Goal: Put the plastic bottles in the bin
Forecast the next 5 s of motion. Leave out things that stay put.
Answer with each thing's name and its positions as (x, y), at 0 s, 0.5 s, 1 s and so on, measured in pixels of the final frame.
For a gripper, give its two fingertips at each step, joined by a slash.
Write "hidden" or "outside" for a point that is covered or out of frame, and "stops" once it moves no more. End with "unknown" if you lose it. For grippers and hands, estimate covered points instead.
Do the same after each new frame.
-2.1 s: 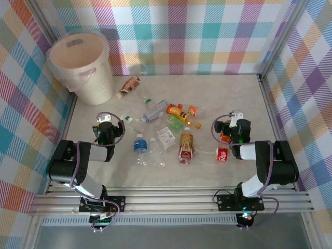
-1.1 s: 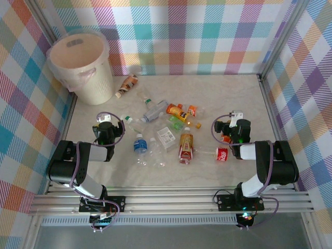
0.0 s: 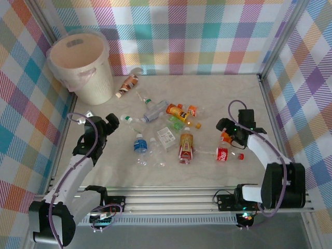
clear bottle with wide orange label: (227, 135) (227, 135) (223, 128) (208, 115) (184, 113) (175, 111) (161, 114) (130, 91) (94, 48) (93, 51) (92, 53)
robot's left gripper: (97, 128)/(112, 117) (107, 129)/(121, 118) (120, 120)/(133, 112) (147, 107)/(159, 102) (169, 103)/(180, 100) (175, 103)/(181, 101) (157, 102)/(166, 100) (119, 78)/(129, 74) (75, 37)/(85, 30) (70, 34)/(79, 28) (79, 46)/(87, 40)
robot's right gripper: (220, 126)/(235, 136) (219, 134)/(232, 140) (221, 130)/(229, 134) (201, 114)/(209, 116) (176, 117)/(181, 114) (169, 119)/(174, 115) (173, 120)/(185, 109) (186, 105)/(204, 101) (191, 103)/(210, 102) (192, 106)/(210, 106) (192, 108)/(210, 108)

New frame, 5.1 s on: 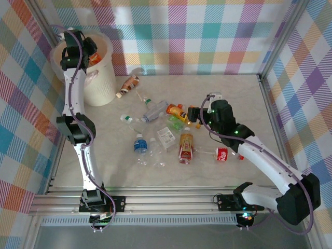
clear bottle with wide orange label: (91, 53) (101, 59) (109, 59) hidden hidden hidden hidden hidden hidden hidden hidden
Coca-Cola bottle with red cap: (219, 154) (219, 154) (219, 154) (219, 154) (219, 154) (219, 154) (219, 154) (219, 154) (219, 155) (218, 152) (218, 127)
white bin with plastic liner: (86, 68) (98, 71) (100, 72) stops
robot's left gripper: (82, 49)/(90, 43) (95, 56)/(102, 50) (105, 55)/(112, 48) (107, 56)/(115, 47) (101, 49)/(113, 38) (102, 60)/(115, 49) (101, 79)/(114, 70) (103, 98)/(116, 89) (112, 111)/(123, 102) (126, 106)/(138, 101) (145, 108)/(158, 108)
robot's right gripper: (191, 109)/(210, 109) (189, 110)/(207, 109) (188, 111)/(207, 110) (189, 112)/(207, 111) (202, 130)/(221, 135) (219, 143)/(231, 157) (222, 147)/(228, 165) (223, 146)/(226, 163) (223, 149)/(226, 164) (224, 144)/(229, 154) (218, 117)/(226, 123)

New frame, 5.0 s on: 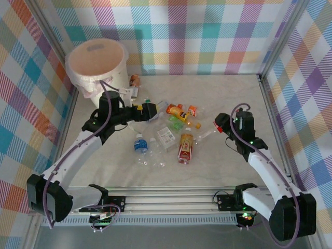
Coca-Cola bottle with red cap: (218, 127) (197, 113) (185, 105) (175, 103) (153, 93) (127, 75) (100, 49) (90, 40) (98, 44) (107, 56) hidden
robot's left gripper: (145, 108)/(157, 108) (166, 111)/(176, 115) (178, 116)/(184, 121) (177, 112)/(182, 116) (159, 105)/(166, 106) (125, 87)/(135, 86) (93, 62)/(104, 60) (90, 49)/(99, 48) (98, 51)/(106, 50) (105, 60)/(115, 58) (105, 61)/(116, 59)
robot's right gripper: (219, 117)/(226, 123) (192, 102)/(199, 104) (179, 96)/(186, 95) (175, 96)/(184, 95) (179, 100)/(191, 97) (182, 102)/(197, 100) (188, 100)/(204, 102) (192, 99)/(208, 102) (195, 103)/(213, 107) (195, 104)/(212, 108) (194, 105)/(211, 109)

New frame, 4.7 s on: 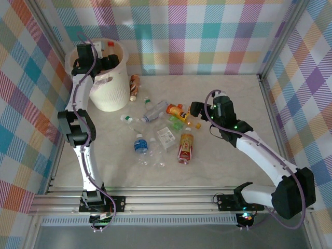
tea bottle with red and gold label: (186, 146) (186, 146) (186, 146) (186, 146) (186, 146) (186, 146) (186, 146) (190, 146) (180, 136) (171, 125) (164, 123)
robot's left gripper: (105, 61)/(116, 59) (103, 60)/(116, 58) (97, 53)/(115, 50) (90, 79)/(108, 71) (97, 99)/(113, 89) (101, 108)/(117, 98) (102, 108)/(117, 98) (108, 109)/(122, 99) (138, 106)/(150, 102) (157, 116)/(169, 113) (160, 117)/(171, 113)
robot's right gripper: (194, 105)/(211, 109) (194, 105)/(211, 109) (192, 107)/(210, 110) (194, 110)/(211, 115) (189, 120)/(206, 120) (182, 138)/(200, 139) (180, 157)/(197, 158) (188, 159)/(200, 159) (183, 146)/(193, 143) (171, 139)/(180, 134) (165, 136)/(173, 128)

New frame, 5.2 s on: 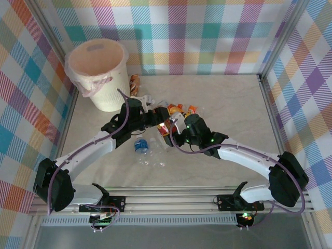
tea bottle with red and gold label: (162, 123) (158, 121) (143, 100) (123, 71) (102, 48) (92, 52) (100, 59) (105, 64) hidden hidden hidden
robot's left gripper: (161, 116)/(169, 113) (157, 114)/(166, 111) (138, 101)/(150, 98) (110, 63)/(125, 60) (87, 37)/(102, 34) (77, 45)/(89, 42) (91, 53)/(102, 50) (100, 60)/(111, 56) (98, 55)/(112, 49) (104, 64)/(120, 57) (109, 90)/(122, 83)
robot's right gripper: (164, 136)/(172, 128) (158, 134)/(171, 122) (160, 126)/(175, 115) (161, 121)/(177, 112) (162, 118)/(179, 110) (171, 114)/(189, 107) (172, 117)/(190, 111) (171, 117)/(190, 111) (175, 116)/(193, 112) (195, 112)/(213, 116) (197, 112)/(211, 108)

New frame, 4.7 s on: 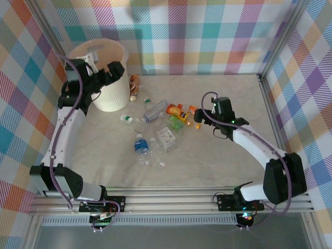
small clear Fanta bottle with orange cap: (191, 110) (191, 110) (191, 110) (191, 110) (193, 106) (194, 97) (176, 98) (160, 106) (158, 107) (154, 108) (145, 104)
robot's left gripper: (107, 73)/(122, 66) (109, 92)/(122, 85) (109, 97)/(122, 90) (109, 99)/(122, 92) (110, 101)/(123, 93) (131, 107)/(142, 100) (149, 109)/(158, 103) (155, 104)/(164, 99) (159, 99)/(164, 96) (155, 100)/(161, 97) (142, 95)/(151, 92)
robot's right gripper: (198, 114)/(215, 116) (196, 111)/(208, 105) (195, 114)/(204, 107) (197, 119)/(203, 112) (198, 116)/(204, 111) (196, 105)/(204, 103) (170, 110)/(177, 110) (158, 118)/(162, 118) (155, 119)/(159, 119) (155, 119)/(164, 118) (166, 113)/(178, 108)

